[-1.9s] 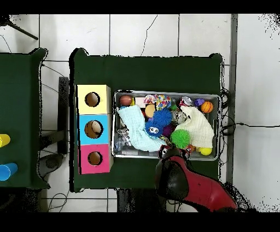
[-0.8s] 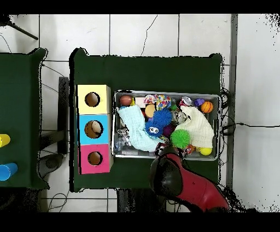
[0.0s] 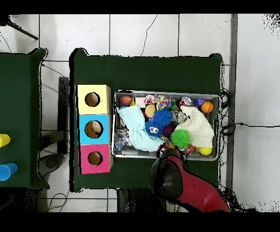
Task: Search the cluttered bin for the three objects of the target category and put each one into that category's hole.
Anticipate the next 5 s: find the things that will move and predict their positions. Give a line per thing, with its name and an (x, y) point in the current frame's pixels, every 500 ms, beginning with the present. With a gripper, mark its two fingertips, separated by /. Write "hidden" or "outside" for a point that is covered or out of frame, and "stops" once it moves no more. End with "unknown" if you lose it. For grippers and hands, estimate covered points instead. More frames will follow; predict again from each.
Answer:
tan plush animal toy: (169, 146) (169, 146) (169, 146) (169, 146) (169, 146) (169, 146) (168, 148) (167, 149) (167, 148) (170, 146) (177, 142)
gripper: (169, 143)/(178, 145) (175, 144)/(183, 147) (177, 144)/(185, 147) (171, 143)/(179, 146) (167, 143)/(175, 145) (168, 143)/(175, 146) (167, 144)/(175, 146) (166, 149)/(169, 150) (167, 151)/(167, 151) (169, 150)/(169, 150) (179, 144)/(179, 144)

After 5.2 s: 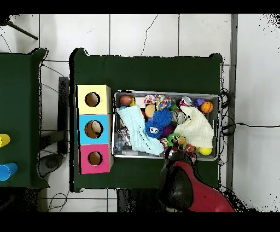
tan plush animal toy: (179, 141) (175, 137) (135, 144) (111, 153) (101, 159) (102, 168) (92, 178) (96, 180) (99, 181) (98, 177) (97, 167)
gripper: (182, 143)/(182, 143) (177, 139)/(177, 139) (133, 145)/(133, 145) (106, 156)/(106, 156) (102, 161)/(102, 161) (102, 170)/(102, 170) (93, 180)/(93, 180) (95, 181)/(95, 181) (100, 184)/(100, 184) (98, 179)/(98, 179) (97, 168)/(97, 168)

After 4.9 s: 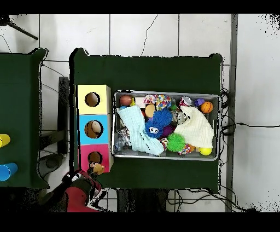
tan plush animal toy: (97, 169) (97, 162) (100, 155) (97, 154) (93, 158) (92, 160) (95, 159) stops
gripper: (97, 170)/(97, 170) (98, 165)/(98, 165) (101, 157)/(101, 157) (98, 155)/(98, 155) (91, 160)/(91, 160) (92, 161)/(92, 161) (93, 157)/(100, 164) (94, 161)/(101, 167) (99, 164)/(106, 171) (132, 146)/(137, 154) (153, 142)/(159, 149)

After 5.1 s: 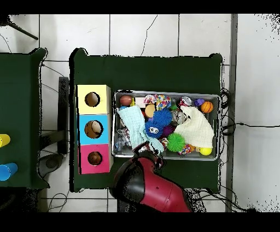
gripper: (153, 142)/(159, 150) (156, 146)/(163, 152) (164, 148)/(171, 154) (170, 150)/(178, 156) (167, 148)/(174, 153) (166, 149)/(173, 154) (168, 149)/(175, 153) (167, 148)/(174, 152) (165, 144)/(169, 146) (165, 139)/(165, 139) (157, 134)/(157, 134)

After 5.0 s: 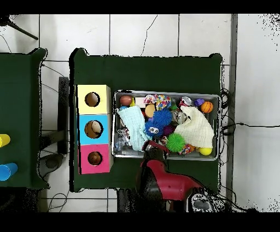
gripper: (157, 134)/(157, 134) (149, 134)/(151, 135) (151, 137)/(159, 142) (147, 146)/(155, 149) (143, 152)/(151, 155) (152, 153)/(160, 156) (160, 149)/(168, 153) (167, 143)/(174, 147) (161, 137)/(169, 140) (150, 132)/(158, 135) (143, 135)/(151, 138)

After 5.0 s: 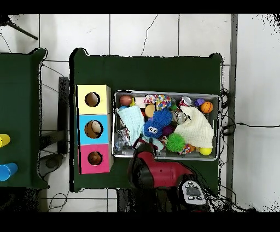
light blue cloth: (137, 131) (137, 131) (137, 132) (136, 130) (135, 128) (135, 126) (133, 124) (127, 121) (118, 117) (112, 113) (121, 115)
gripper: (144, 135)/(152, 138) (140, 138)/(147, 141) (138, 140)/(146, 142) (143, 144)/(146, 144) (146, 140)/(146, 140) (145, 135)/(145, 135) (143, 130)/(143, 130) (129, 123)/(129, 123) (110, 118)/(110, 118) (105, 115)/(105, 115) (105, 114)/(114, 117)

